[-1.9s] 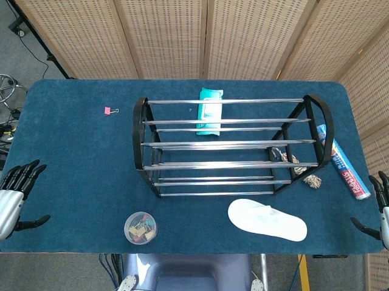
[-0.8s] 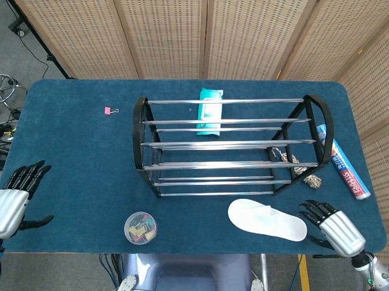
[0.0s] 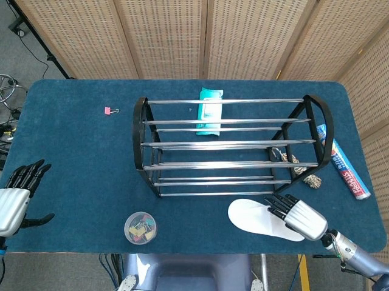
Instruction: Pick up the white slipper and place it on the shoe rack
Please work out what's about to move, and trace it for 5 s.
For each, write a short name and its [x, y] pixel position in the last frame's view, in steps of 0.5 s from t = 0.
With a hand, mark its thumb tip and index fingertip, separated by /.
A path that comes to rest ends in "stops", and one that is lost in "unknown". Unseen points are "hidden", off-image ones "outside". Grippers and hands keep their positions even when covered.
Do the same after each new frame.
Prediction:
white slipper: [267, 220] [267, 220] [267, 220] [266, 224] [263, 228] [261, 223] [264, 228] [266, 223] [265, 210] [263, 203] [258, 193]
right robot hand: [286, 226]/[268, 209] [276, 223]/[259, 208] [270, 224]/[252, 209] [267, 226]/[252, 213] [267, 225]/[254, 213] [266, 221]/[255, 209] [271, 226]/[258, 215] [278, 224]/[265, 212] [278, 209]/[266, 195] [271, 198]/[262, 182] [265, 186]/[257, 168]

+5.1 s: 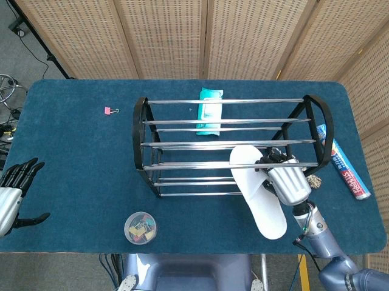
white slipper: [257, 191] [253, 183] [248, 175] [245, 167] [243, 161] [246, 158] stops
right robot hand: [263, 183]/[256, 165] [257, 176]/[250, 159] [252, 169]/[246, 151] [248, 157]/[244, 140] [248, 152]/[243, 136] [247, 152]/[243, 135] [246, 156]/[238, 135] [246, 157]/[241, 140] [246, 161]/[241, 144] [250, 166]/[245, 151] [257, 175]/[252, 159]

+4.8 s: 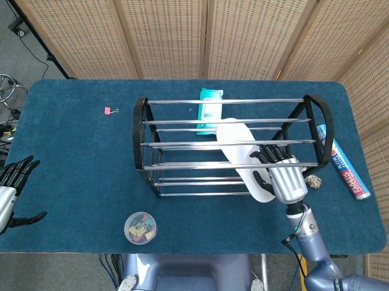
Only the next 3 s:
left robot hand: [46, 213]/[40, 161] [47, 213]/[41, 161] [49, 213]/[43, 162] [50, 214]/[45, 163] [51, 216]/[47, 165] [52, 219]/[48, 167] [51, 220]/[47, 169]
right robot hand: [255, 172]/[250, 156] [260, 181]/[257, 163] [259, 196]/[252, 182] [264, 210]/[256, 202] [295, 221]/[287, 212] [332, 226]/[329, 203] [343, 229]/[357, 190]

